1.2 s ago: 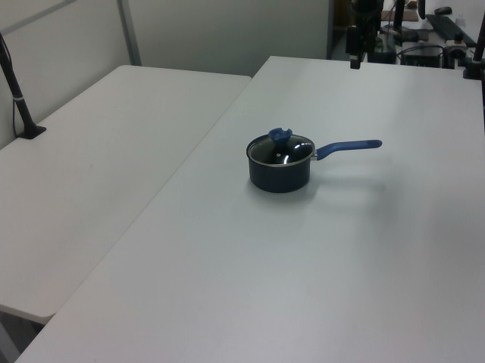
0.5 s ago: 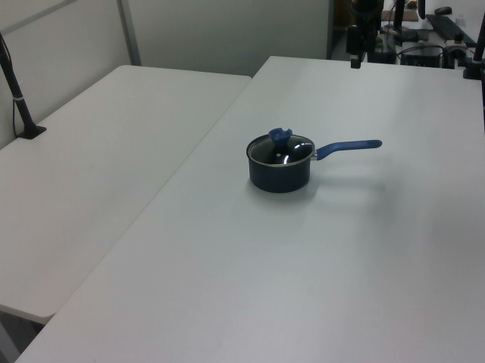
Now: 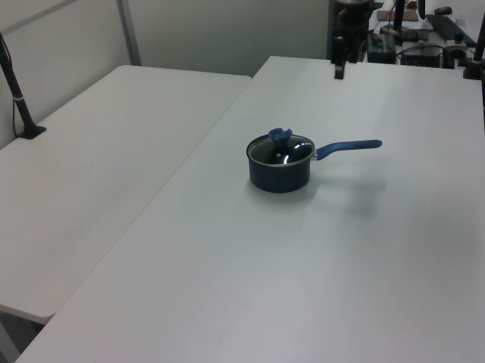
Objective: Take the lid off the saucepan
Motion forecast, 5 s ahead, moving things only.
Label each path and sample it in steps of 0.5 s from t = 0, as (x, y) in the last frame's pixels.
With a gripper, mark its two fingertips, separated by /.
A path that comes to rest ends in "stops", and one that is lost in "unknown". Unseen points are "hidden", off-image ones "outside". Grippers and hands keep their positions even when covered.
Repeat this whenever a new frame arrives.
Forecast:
glass lid with blue knob: (281, 149) (281, 149) (281, 149) (281, 149) (282, 147) (296, 127) (327, 119) (360, 131) (359, 151) stops
gripper: (351, 66)/(338, 80) (313, 99)/(299, 111) (287, 124)/(271, 136) (284, 130)/(270, 143) (282, 131)/(273, 141) (298, 107)/(291, 117) (331, 93)/(327, 102) (359, 116)/(357, 127) (359, 137)/(357, 148) (358, 135)/(356, 152) (360, 75)/(354, 93)

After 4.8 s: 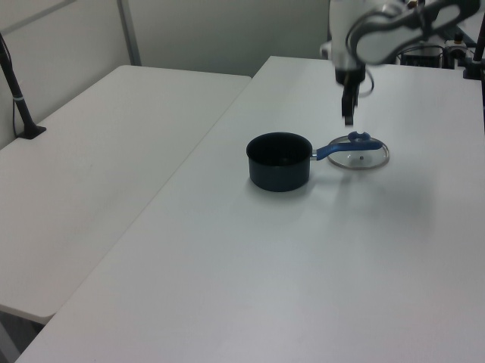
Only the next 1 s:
gripper: (354, 105)/(350, 124) (351, 65)/(343, 83) (358, 61)/(343, 76)

